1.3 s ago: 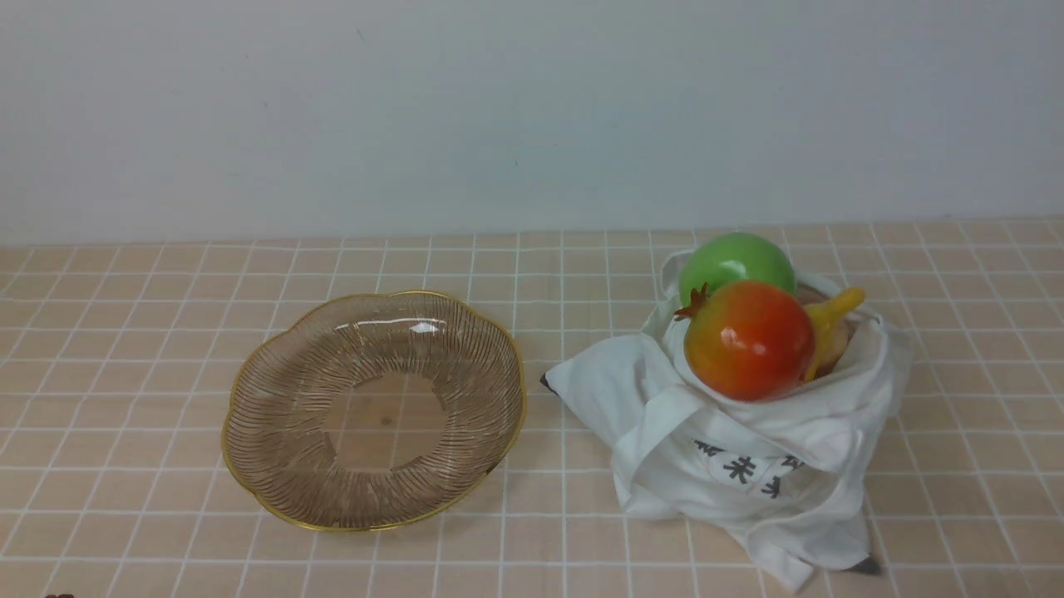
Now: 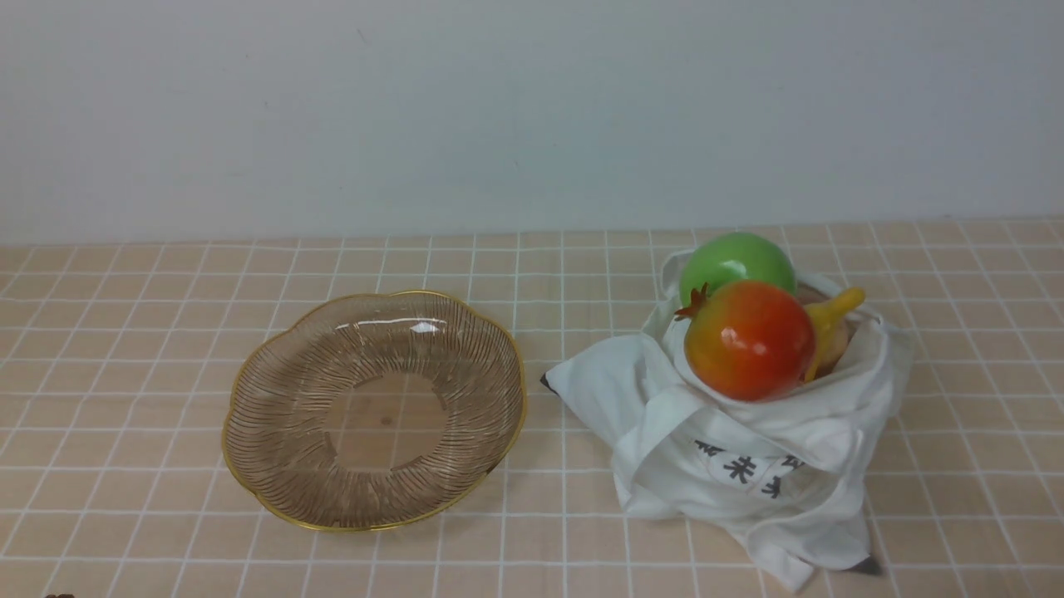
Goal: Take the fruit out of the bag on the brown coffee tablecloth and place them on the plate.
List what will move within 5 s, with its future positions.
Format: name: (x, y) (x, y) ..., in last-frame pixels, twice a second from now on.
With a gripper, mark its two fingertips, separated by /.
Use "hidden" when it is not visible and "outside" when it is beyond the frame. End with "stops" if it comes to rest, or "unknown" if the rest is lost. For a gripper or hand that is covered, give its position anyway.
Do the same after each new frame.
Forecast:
red-orange pomegranate: (748, 341) (748, 341) (748, 341) (748, 341) (748, 341) (750, 342) (757, 357) (765, 362) (716, 293) (518, 339) (381, 417)
robot's right gripper: outside outside outside (989, 291)/(989, 291) (765, 265)/(807, 249) (709, 318)/(800, 282) (712, 344)/(800, 308) (723, 349)/(801, 319) (727, 277)/(810, 248) (429, 334)/(500, 281) (353, 398)/(423, 343)

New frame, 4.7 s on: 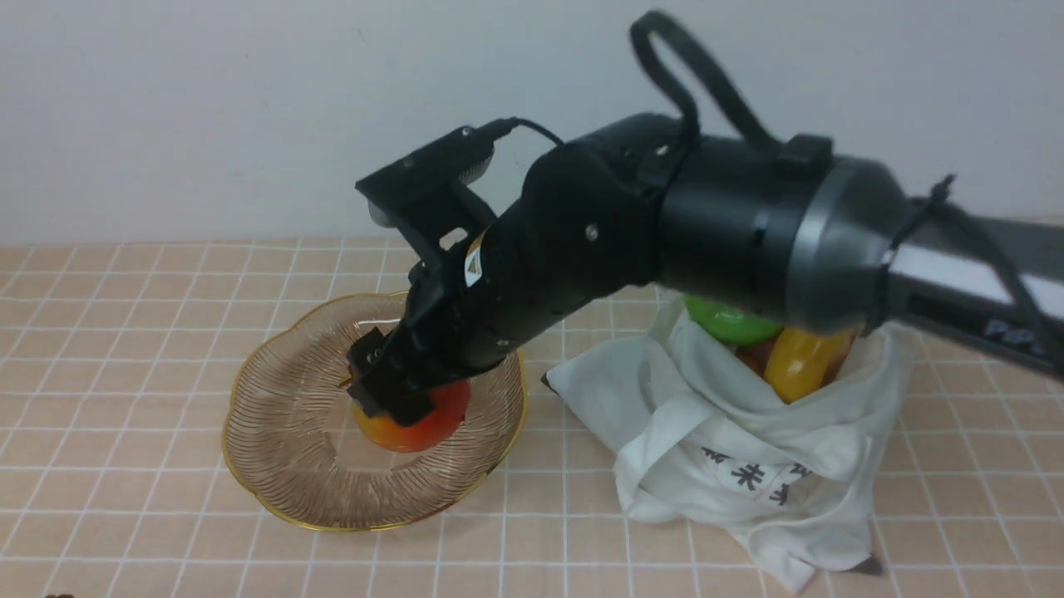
red-orange pomegranate: (409, 400) (362, 429) (368, 381) (391, 375) (425, 398) (454, 415) stops
robot's right gripper: (374, 388)/(441, 335) (350, 395)/(423, 338) (520, 152)/(545, 133) outside outside outside outside outside outside stops

